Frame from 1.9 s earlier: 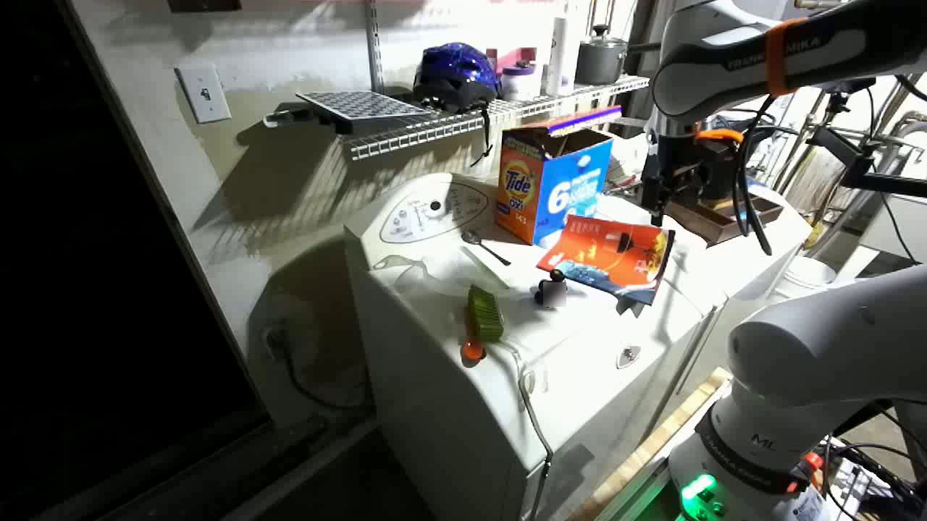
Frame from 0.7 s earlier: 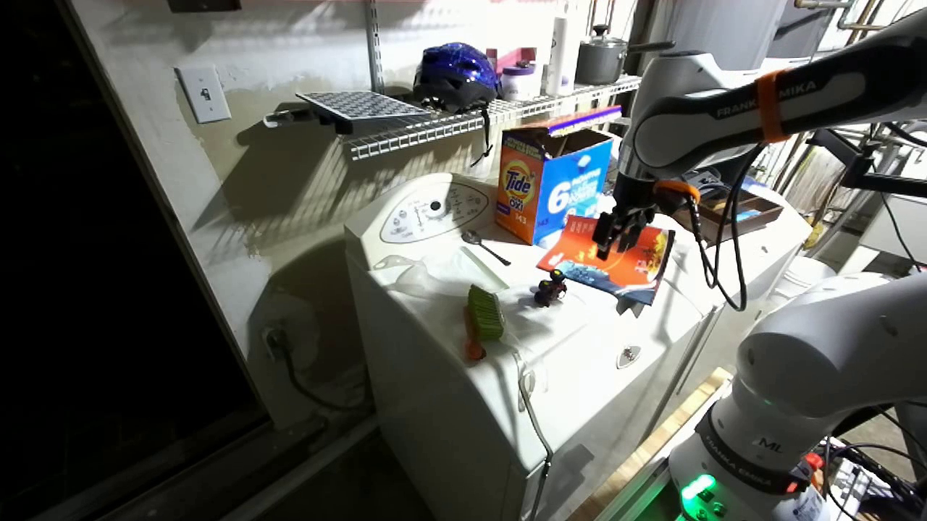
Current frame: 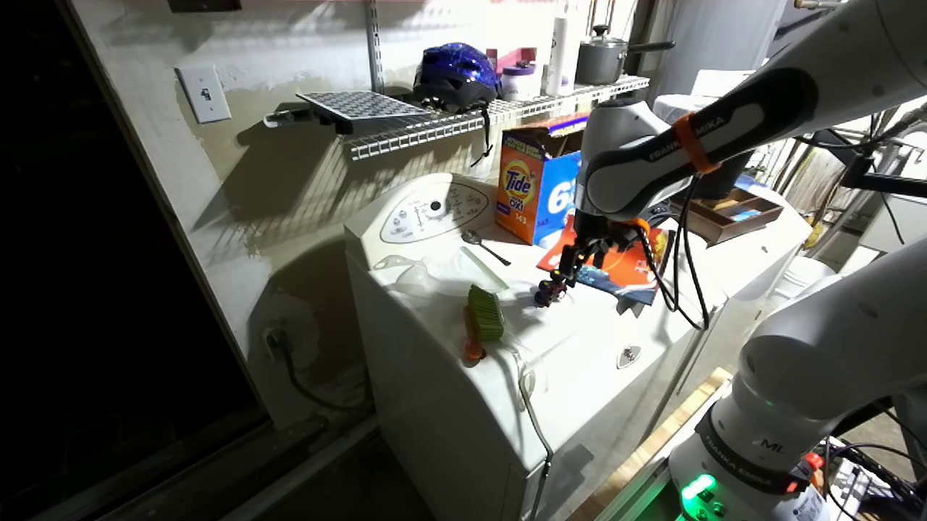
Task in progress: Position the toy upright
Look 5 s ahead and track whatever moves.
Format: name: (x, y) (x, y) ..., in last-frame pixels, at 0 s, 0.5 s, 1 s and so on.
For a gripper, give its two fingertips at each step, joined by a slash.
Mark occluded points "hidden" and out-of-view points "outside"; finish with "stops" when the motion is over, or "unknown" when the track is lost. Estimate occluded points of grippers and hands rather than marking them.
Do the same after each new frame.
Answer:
gripper: (597, 266)/(571, 284) (585, 282)/(561, 302) (586, 286)/(562, 307) (581, 283)/(557, 304) (573, 288)/(553, 305) (567, 292)/(557, 299) (562, 289)/(562, 289) (567, 281)/(566, 282) (575, 276)/(564, 289) (579, 272)/(557, 294) (581, 275)/(556, 297)

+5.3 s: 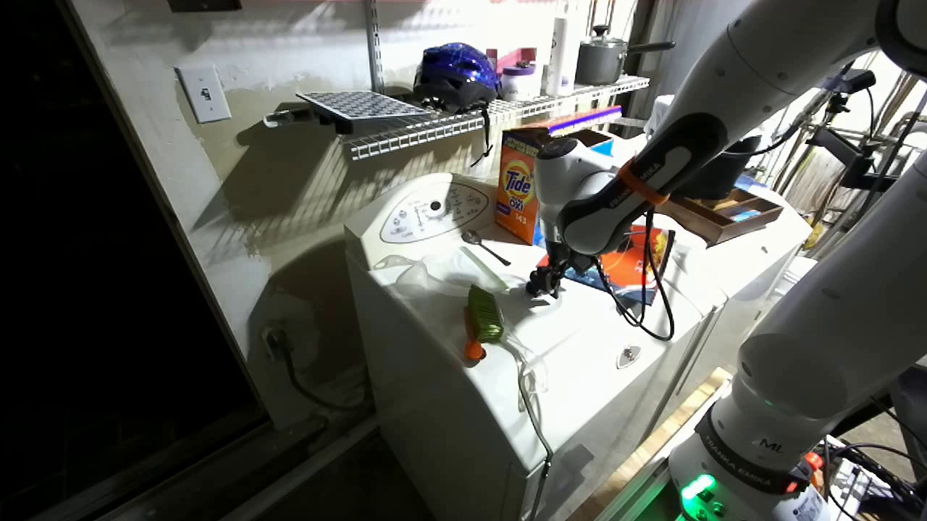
small purple and black toy vehicle: (543, 284) (544, 283) (548, 281) (549, 279) (566, 271) (576, 259) (568, 258) hidden hidden (546, 287) (546, 287)
gripper: (579, 275)/(555, 295) (571, 281)/(560, 289) (565, 284)/(565, 284) (567, 281)/(567, 281) (587, 270)/(587, 271) (597, 248)/(597, 249) (582, 242)/(582, 242) (564, 244)/(564, 245) (558, 253)/(558, 253) (556, 257)/(559, 262) (550, 234)/(562, 258)

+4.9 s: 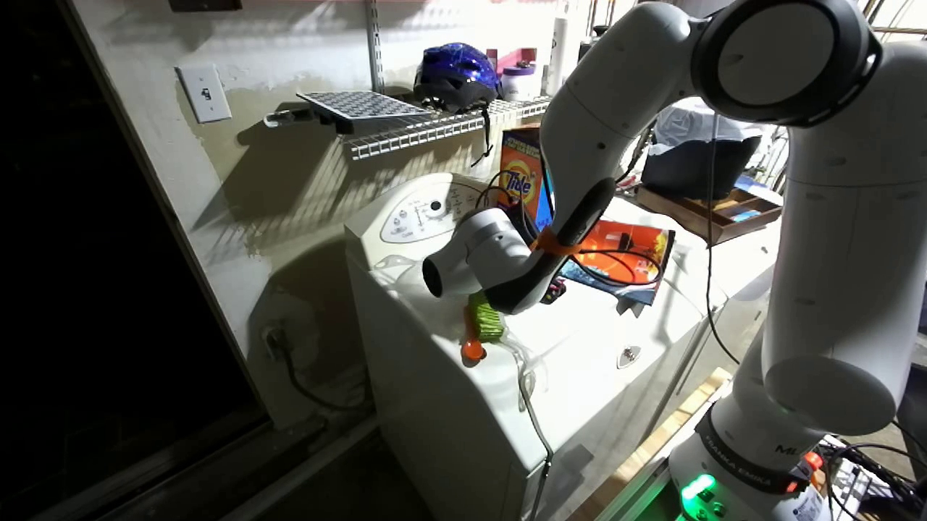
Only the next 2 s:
gripper: (550, 239)/(562, 260) (569, 211)/(574, 248) (590, 215)/(583, 249) (598, 227)/(578, 253) (584, 233)/(559, 253)

